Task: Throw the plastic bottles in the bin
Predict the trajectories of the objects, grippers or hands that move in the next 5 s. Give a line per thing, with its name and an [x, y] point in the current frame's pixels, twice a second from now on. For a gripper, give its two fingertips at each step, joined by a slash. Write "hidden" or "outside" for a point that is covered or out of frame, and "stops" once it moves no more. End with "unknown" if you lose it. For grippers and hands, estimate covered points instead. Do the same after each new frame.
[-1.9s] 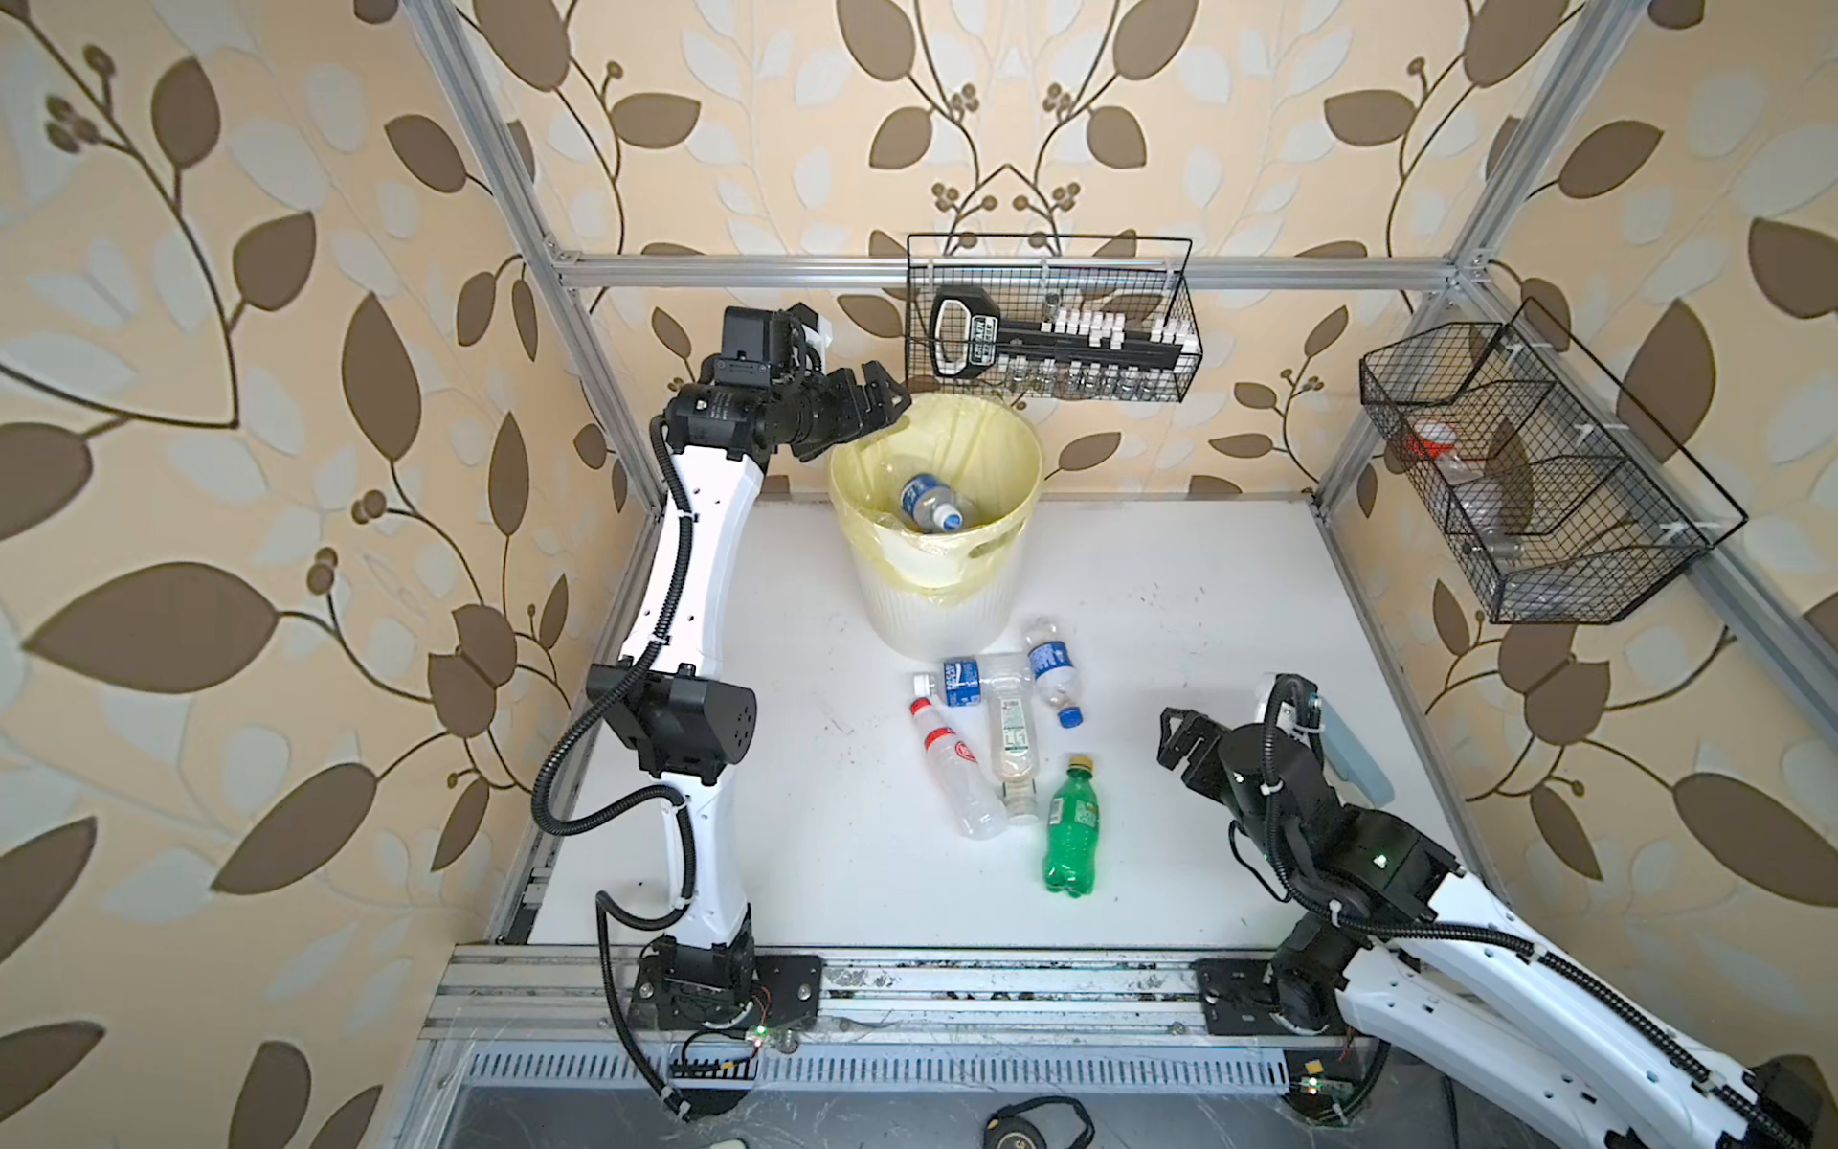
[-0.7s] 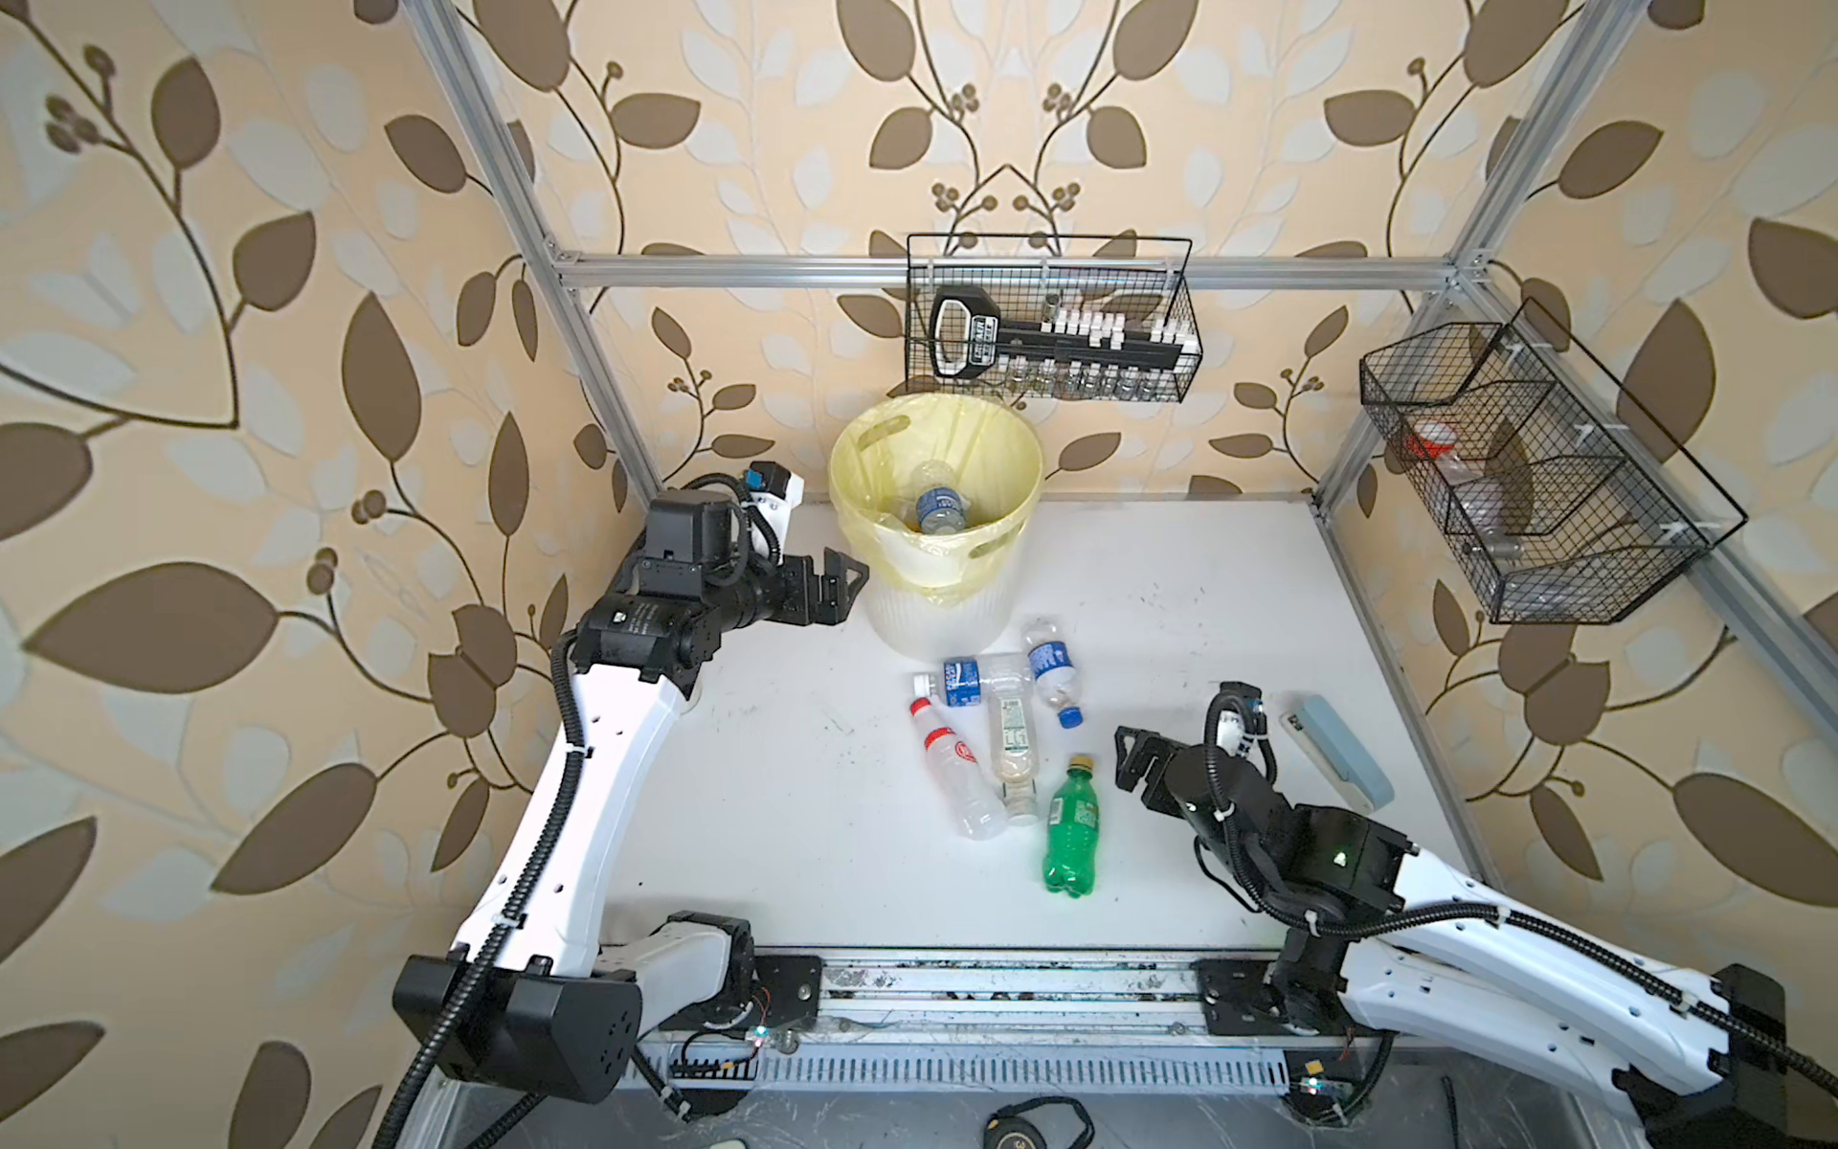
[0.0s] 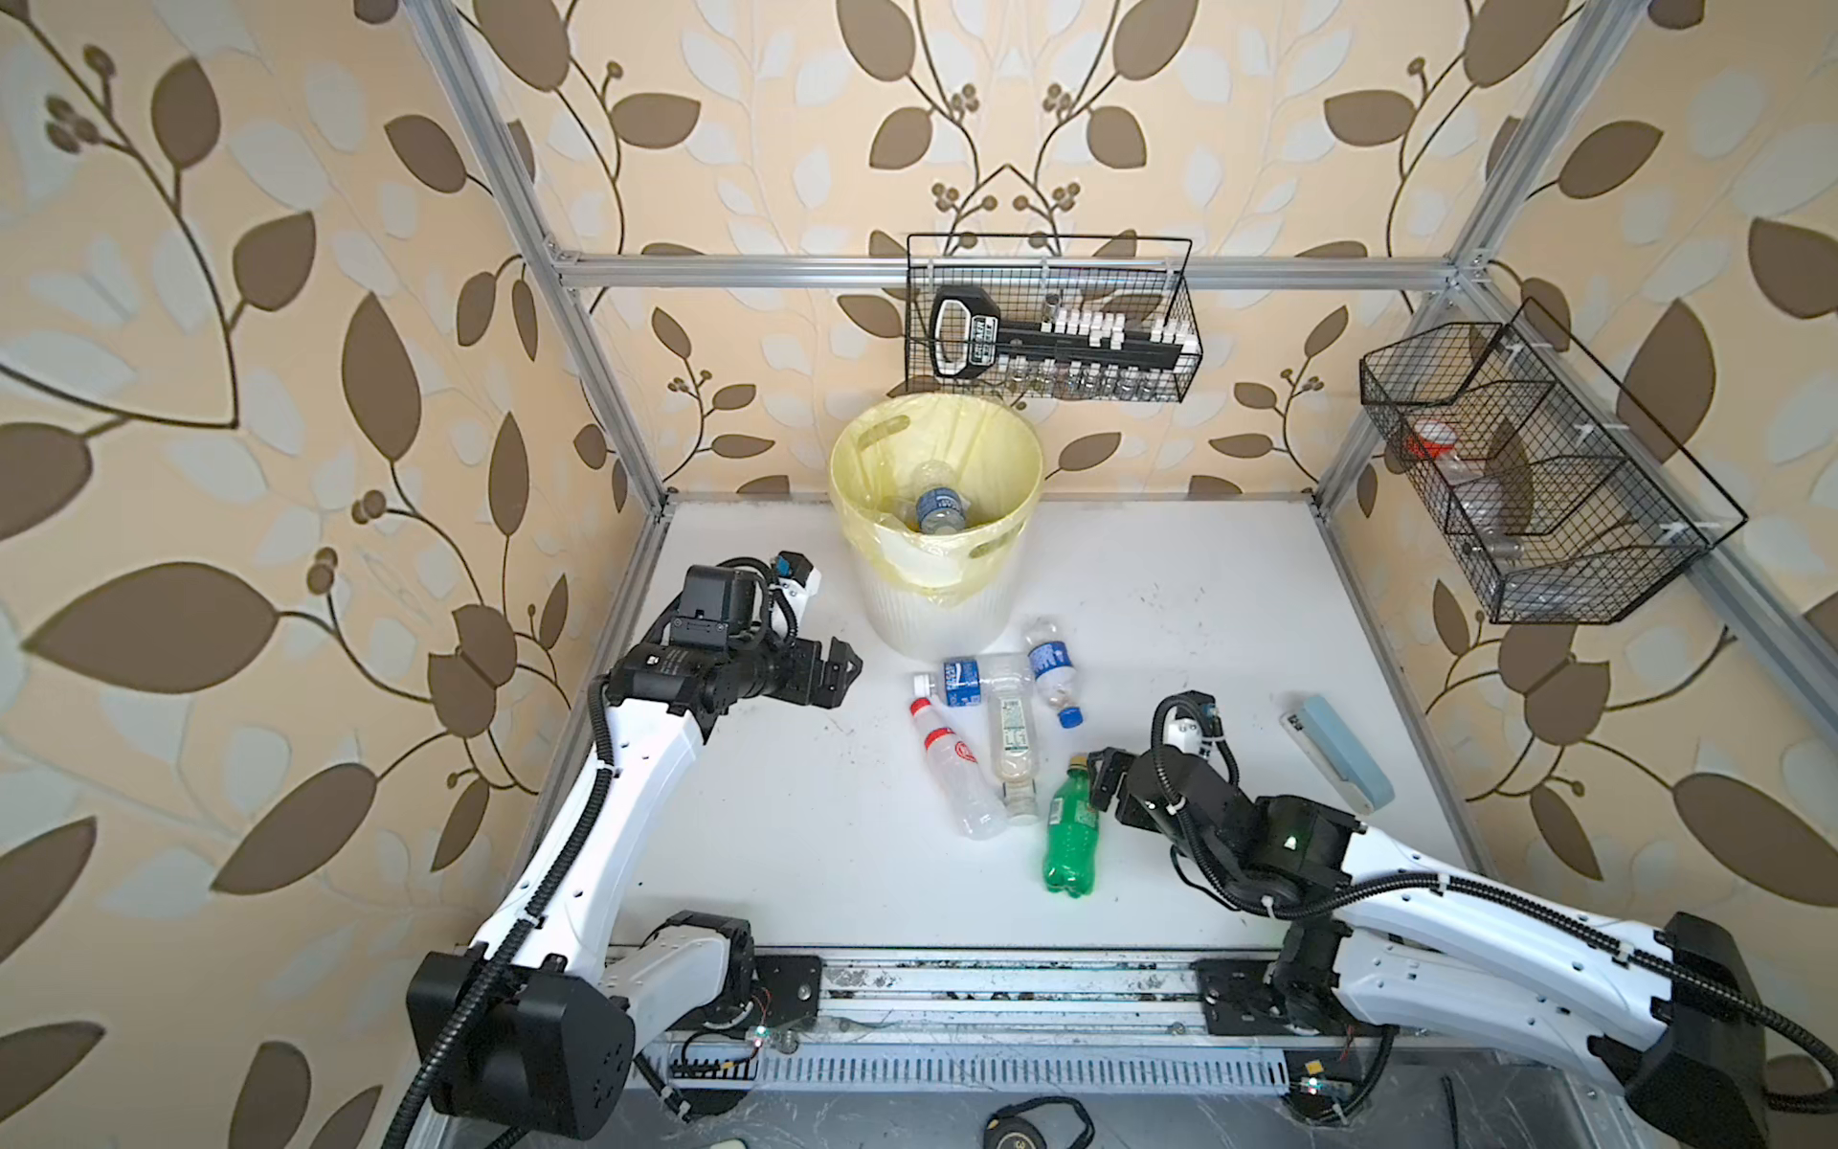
green soda bottle: [1071, 830] [1071, 830] [1071, 830] [1072, 825] [1074, 821] [1086, 789] [1105, 740] [1106, 678] [1108, 597] [1105, 584] [1101, 571]
robot's left gripper: [789, 650]/[858, 665] [790, 675]/[856, 693] [771, 684]/[836, 693] stops
robot's right gripper: [1092, 760]/[1164, 779] [1065, 787]/[1137, 804] [1052, 814]/[1111, 827] [1058, 816]/[1098, 826] [1059, 809]/[1095, 819] [1072, 784]/[1104, 794] [1097, 729]/[1127, 741] [1098, 663]/[1127, 674] [1096, 583]/[1125, 593] [1134, 586]/[1166, 591] [1141, 625]/[1172, 629]

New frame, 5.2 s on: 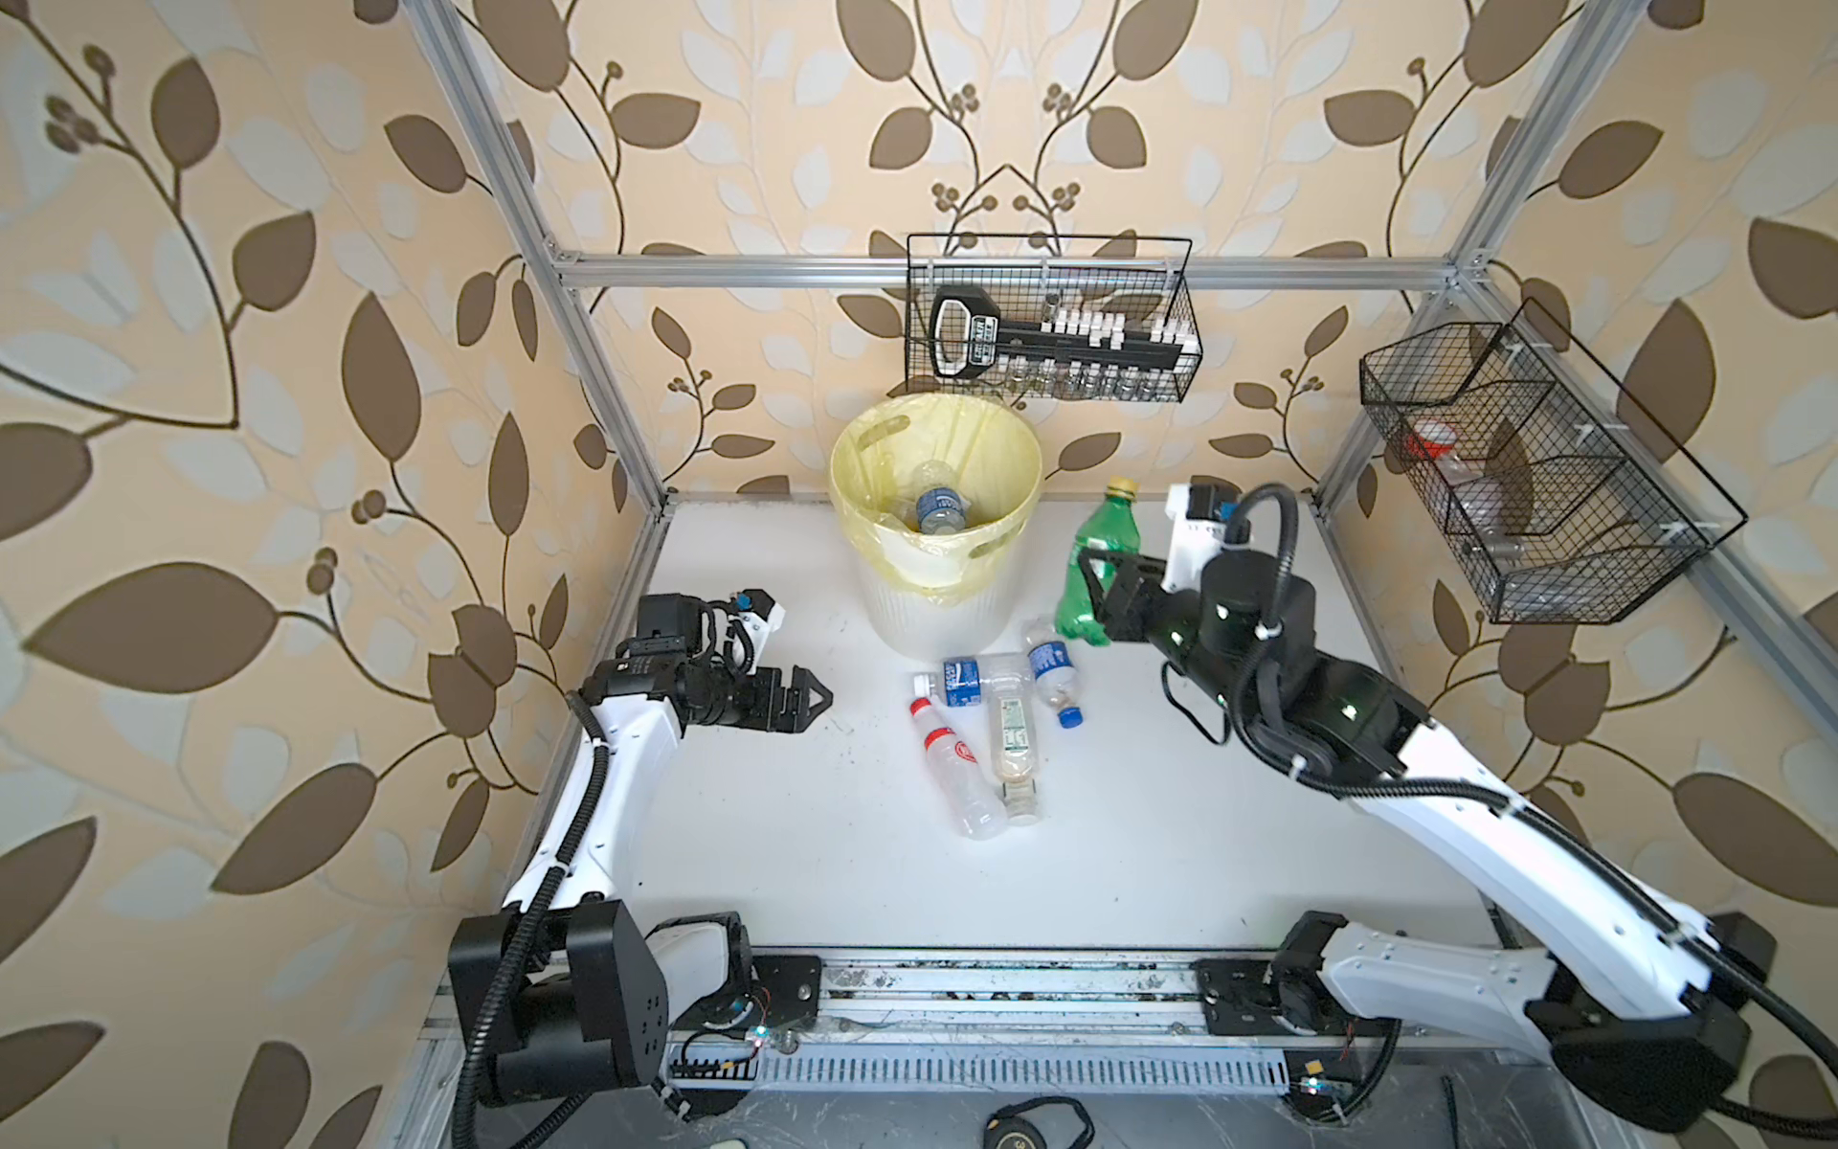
green soda bottle: [1100, 566] [928, 494] hidden hidden hidden hidden hidden hidden hidden hidden hidden
robot's left gripper: [767, 693]/[828, 699] [760, 690]/[822, 695] [748, 692]/[810, 690] [740, 687]/[804, 676] [752, 692]/[817, 674] [787, 718]/[857, 692] [855, 752]/[928, 734] [883, 748]/[954, 730] [902, 747]/[968, 728] [909, 746]/[967, 730] [918, 743]/[960, 731]
robot's right gripper: [1084, 555]/[1117, 560] [941, 392]/[1016, 407] [1067, 539]/[1138, 548] [1103, 624]/[1172, 639] [1115, 659]/[1184, 679] [1129, 669]/[1195, 695] [1141, 685]/[1207, 714] [1150, 688]/[1216, 718] [1159, 693]/[1225, 725] [1164, 698]/[1229, 730] [1171, 704]/[1234, 739]

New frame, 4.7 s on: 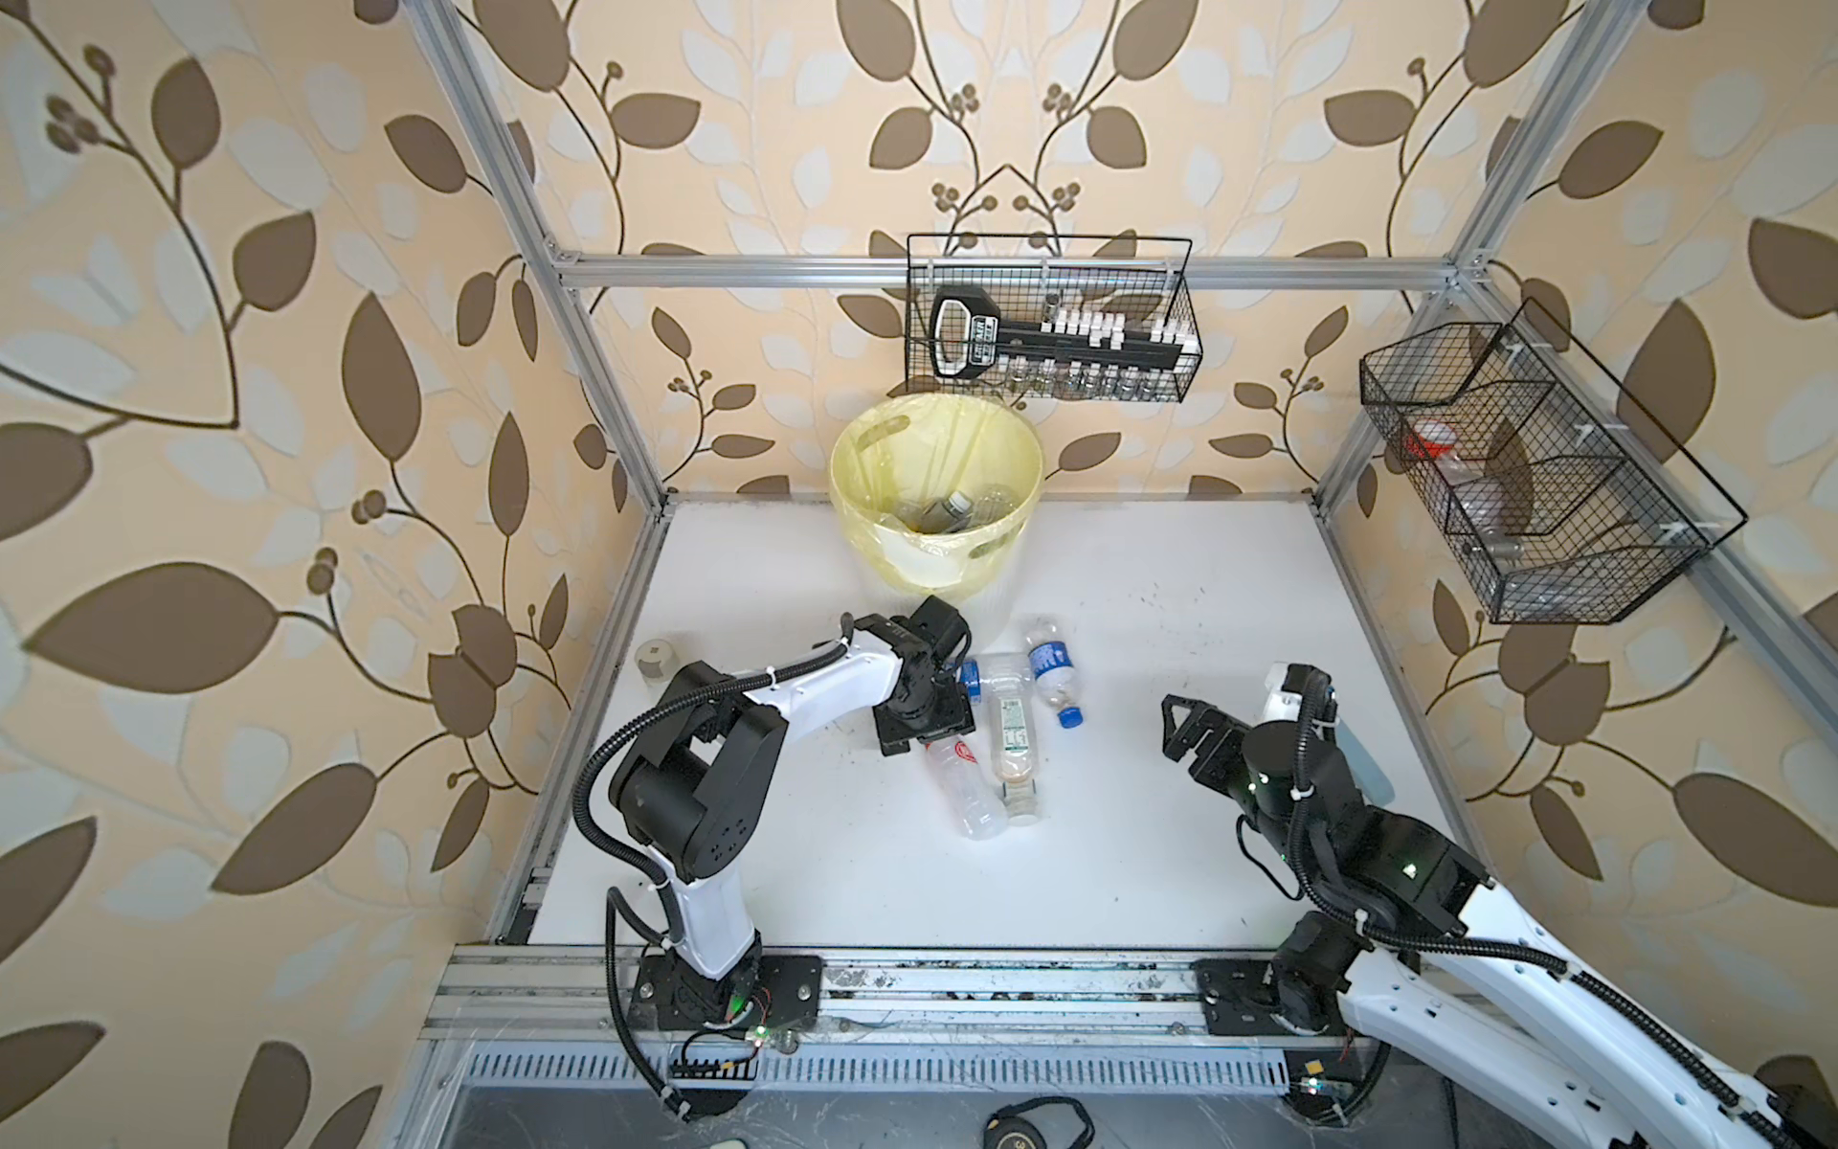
clear bottle with red label: [959, 773] [954, 778] [942, 784] [930, 794] [912, 793] [875, 768] [839, 728] [809, 687] [801, 643] [777, 579] [805, 518]
robot's left gripper: [912, 745]/[965, 731] [921, 745]/[957, 736] [926, 743]/[951, 737] [916, 744]/[941, 739] [900, 740]/[928, 735] [845, 719]/[869, 710] [805, 686]/[827, 672] [772, 637]/[796, 624] [774, 597]/[791, 585] [748, 539]/[763, 522] [722, 536]/[737, 520]
robot's right gripper: [1167, 702]/[1232, 735] [1171, 705]/[1234, 741] [1171, 708]/[1234, 744] [1170, 708]/[1233, 744] [1161, 708]/[1225, 743] [1159, 714]/[1223, 751] [1160, 722]/[1223, 760] [1146, 722]/[1210, 759] stops

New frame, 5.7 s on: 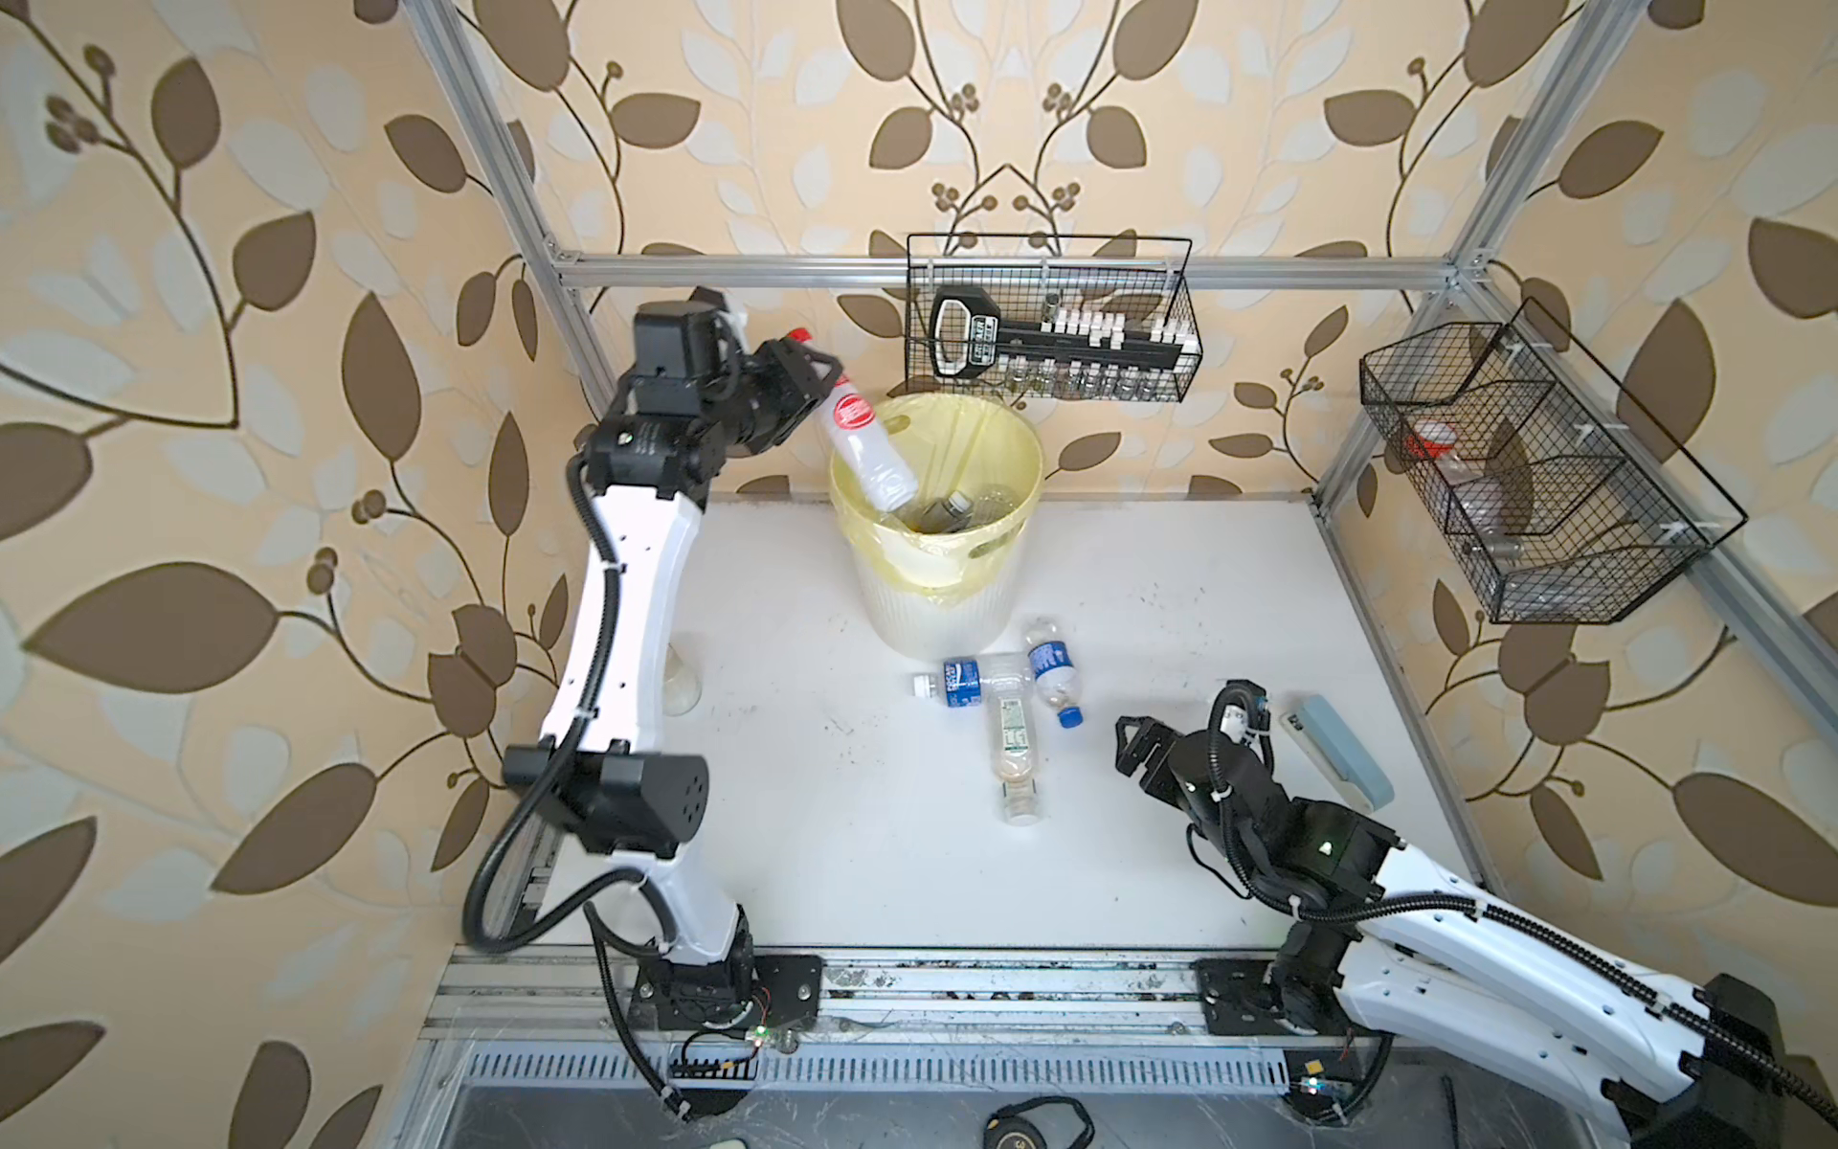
clear bottle with red label: [862, 434] [936, 514] stops
robot's left gripper: [811, 392]/[836, 366] [808, 392]/[858, 340] [745, 457]/[815, 431] [760, 560]/[824, 548] [742, 615]/[805, 597] [738, 670]/[802, 660] [737, 673]/[801, 666] [732, 679]/[794, 668] [724, 682]/[786, 668] stops
robot's right gripper: [1121, 723]/[1185, 756] [1124, 722]/[1187, 755] [1085, 718]/[1155, 745] [1045, 722]/[1113, 737] [1029, 747]/[1103, 756] [1003, 780]/[1078, 780] [992, 792]/[1062, 790] [990, 793]/[1050, 791] [998, 794]/[1044, 793] [1001, 789]/[1036, 789] [1001, 781]/[1029, 780]

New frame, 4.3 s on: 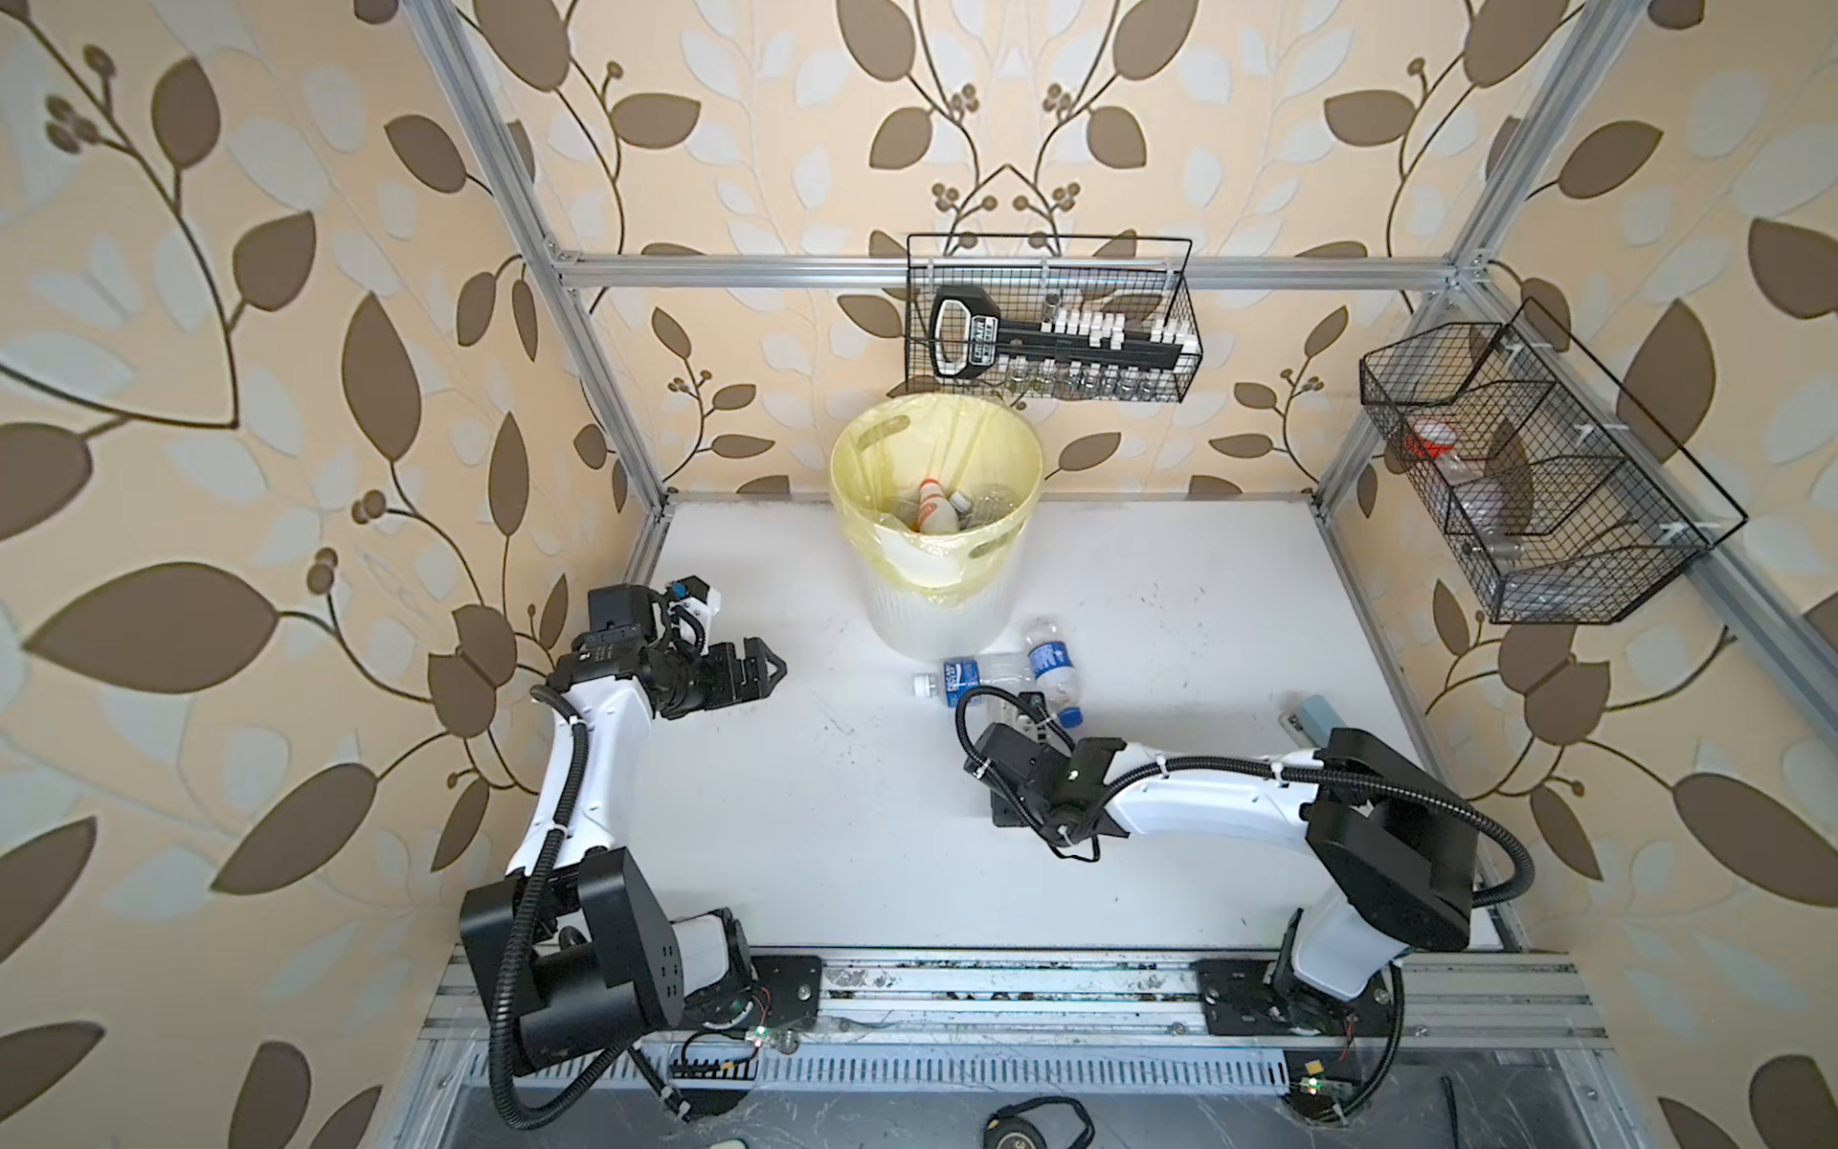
square clear bottle with pale label: [1011, 747] [1011, 745] [1015, 735] [1030, 710] [1043, 687] [1043, 691] [1057, 638] [1078, 599] [1058, 508] [965, 473] [908, 499]
blue-label bottle with white cap: [976, 678] [976, 678] [979, 687] [982, 710] [985, 738] [985, 745] [985, 738] [985, 725] stops
robot's right gripper: [999, 791]/[1038, 791] [1003, 786]/[1032, 786] [1012, 781]/[1040, 781] [1016, 758]/[1043, 759] [1024, 735]/[1051, 736] [1020, 743]/[1046, 744] [1037, 693]/[1064, 693] [1062, 622]/[1087, 624] [1059, 629]/[1085, 630] [938, 406]/[1012, 414] [1054, 523]/[1128, 527]

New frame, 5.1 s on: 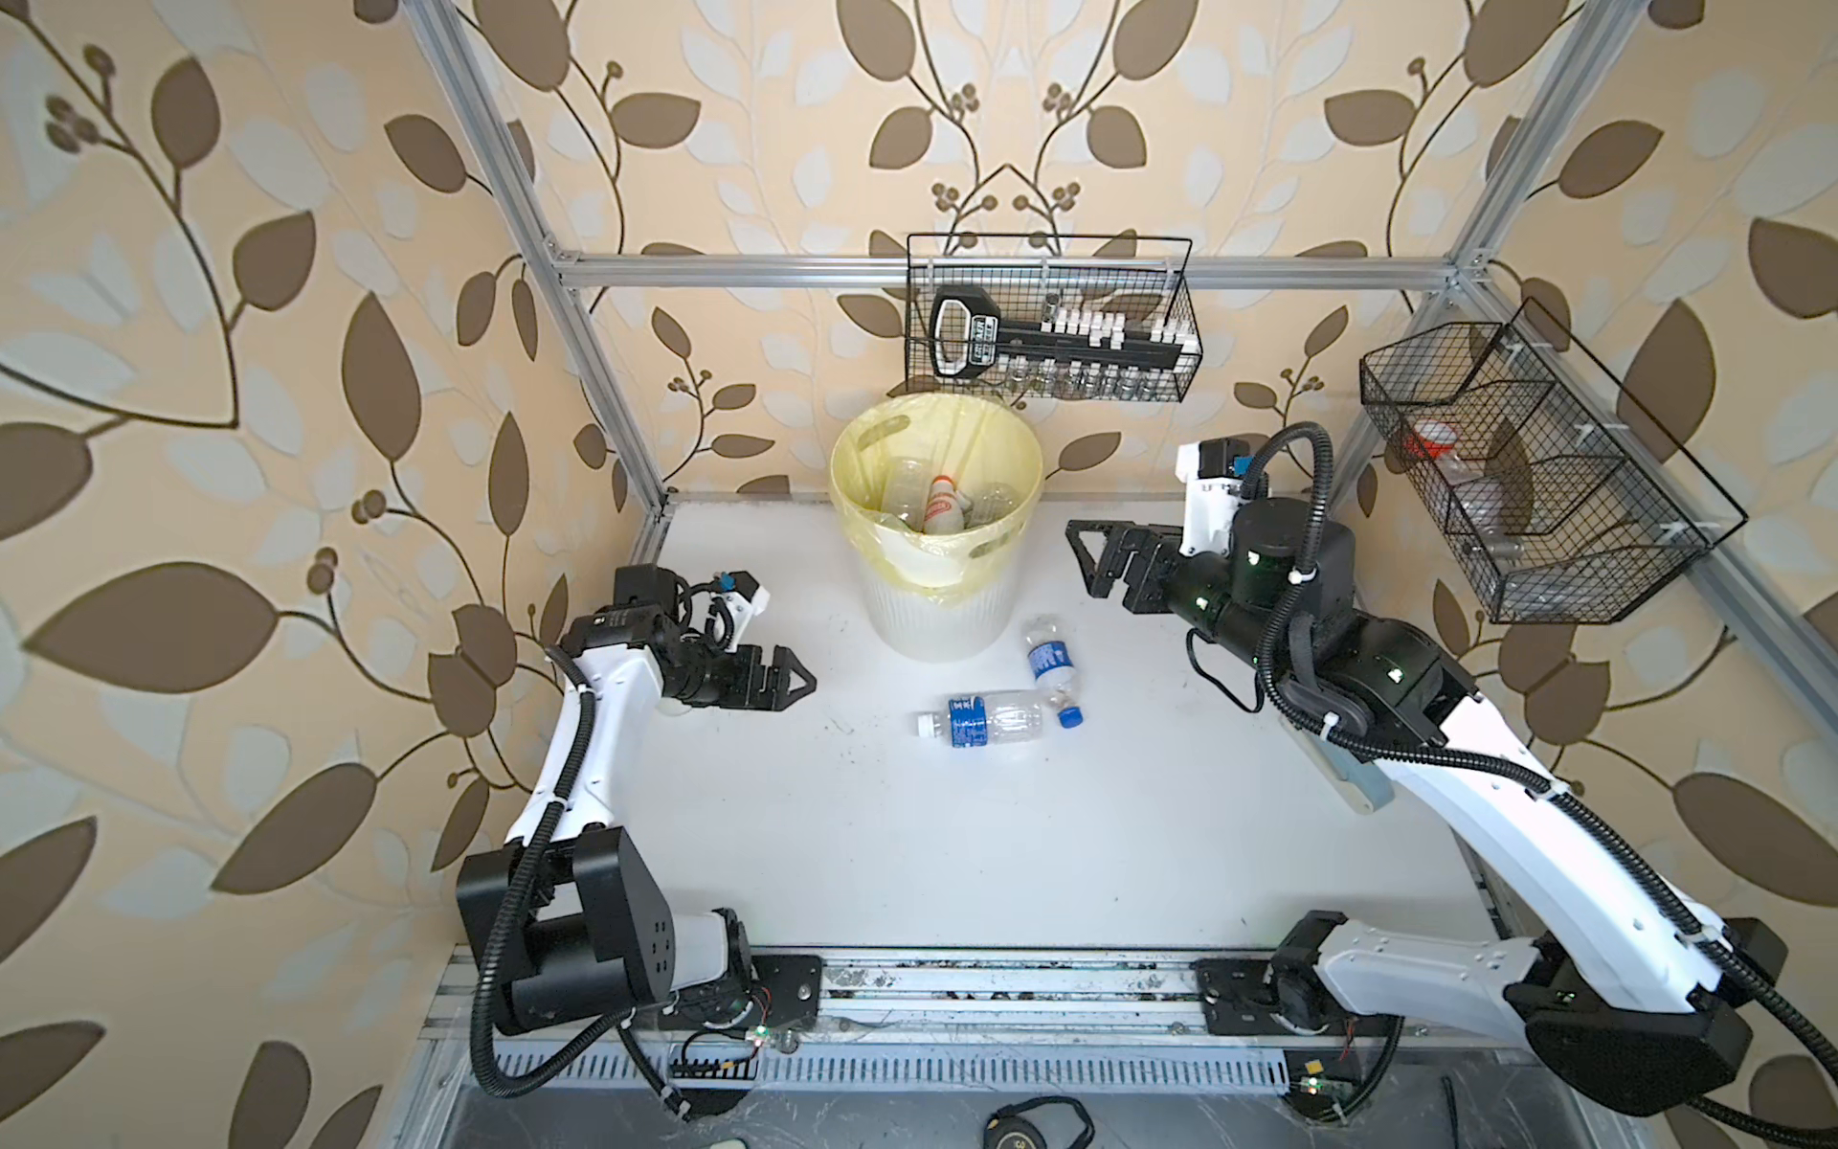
robot's left gripper: [754, 684]/[811, 685] [779, 681]/[834, 701] [795, 681]/[849, 710] [836, 679]/[880, 727] [894, 707]/[924, 773] [919, 708]/[943, 778] [951, 710]/[969, 781] [965, 704]/[982, 773] [970, 705]/[985, 766] [976, 712]/[989, 754] [976, 723]/[994, 761]
robot's right gripper: [1069, 528]/[1143, 534] [1105, 638]/[1174, 649] [1121, 679]/[1186, 697] [1132, 702]/[1196, 725] [1130, 706]/[1195, 730] [1130, 708]/[1198, 731] [1126, 712]/[1193, 735] [1127, 718]/[1192, 741] [1131, 718]/[1197, 741] [1138, 728]/[1201, 753] [1147, 738]/[1210, 764]

